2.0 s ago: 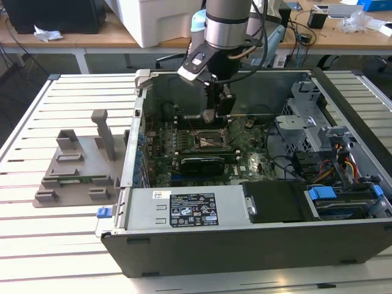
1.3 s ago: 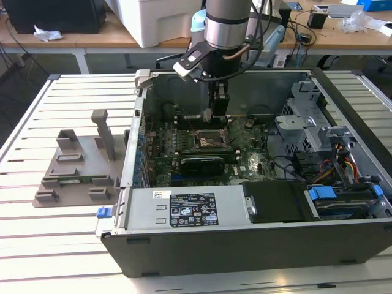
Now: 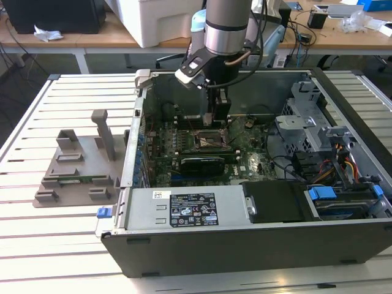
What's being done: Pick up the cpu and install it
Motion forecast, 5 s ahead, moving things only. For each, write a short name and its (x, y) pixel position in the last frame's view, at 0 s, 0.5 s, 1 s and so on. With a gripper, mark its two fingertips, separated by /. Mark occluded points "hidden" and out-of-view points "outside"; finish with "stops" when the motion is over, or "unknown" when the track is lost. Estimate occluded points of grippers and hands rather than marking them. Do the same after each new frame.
square silver CPU: (213, 118) (212, 122) (212, 124) (211, 127) (211, 131) (210, 134) (210, 135) stops
gripper: (214, 127)/(211, 115) (214, 130)/(211, 118) (214, 133)/(211, 121) (213, 135)/(211, 123) (212, 139)/(210, 127) (211, 142)/(209, 130) (211, 144)/(209, 131) stops

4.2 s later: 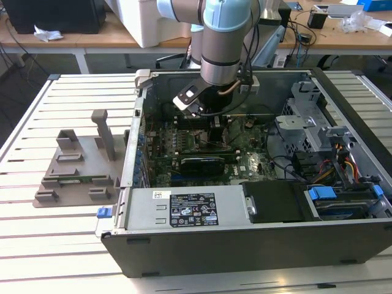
gripper: (210, 146)/(208, 132) (211, 147)/(208, 132) (211, 146)/(208, 132) (211, 138)/(209, 127) (211, 125)/(210, 121) (211, 113)/(211, 113) (212, 105)/(212, 105) (212, 105)/(212, 105) (212, 105)/(212, 104) (213, 105)/(213, 104) (230, 105)/(230, 105)

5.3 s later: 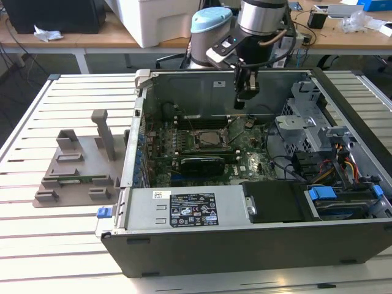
metal CPU socket load plate: (235, 130) (235, 130) (235, 130) (235, 130) (235, 130) (230, 128) (225, 127) (221, 127) (211, 137) stops
gripper: (237, 107)/(236, 107) (249, 111)/(248, 111) (250, 117)/(250, 117) (249, 121)/(249, 121) (245, 123)/(245, 123) (238, 123)/(238, 123) (234, 123)/(234, 123) (229, 123)/(229, 123) (222, 125)/(222, 125) (209, 130)/(209, 130) (200, 133)/(200, 133)

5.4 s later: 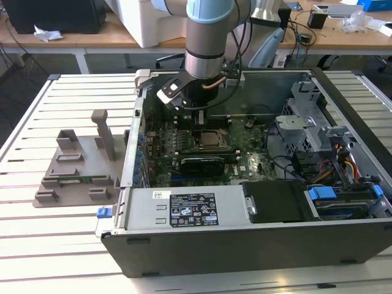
gripper: (196, 134)/(196, 134) (195, 136)/(195, 135) (197, 135)/(197, 135) (202, 135)/(202, 135) (210, 134)/(210, 134) (215, 132)/(215, 132) (214, 130)/(214, 130) (213, 135)/(213, 135) (206, 136)/(206, 136) (196, 136)/(196, 136) (195, 137)/(195, 137)

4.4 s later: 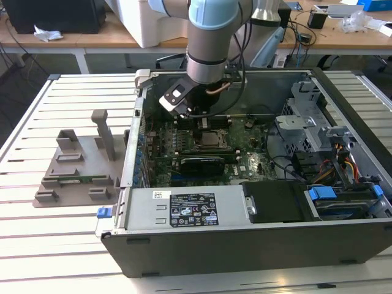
gripper: (197, 136)/(197, 136) (195, 137)/(195, 136) (195, 137)/(195, 137) (197, 137)/(197, 137) (201, 137)/(201, 137) (206, 137)/(206, 137) (208, 136)/(208, 136) (200, 136)/(200, 136) stops

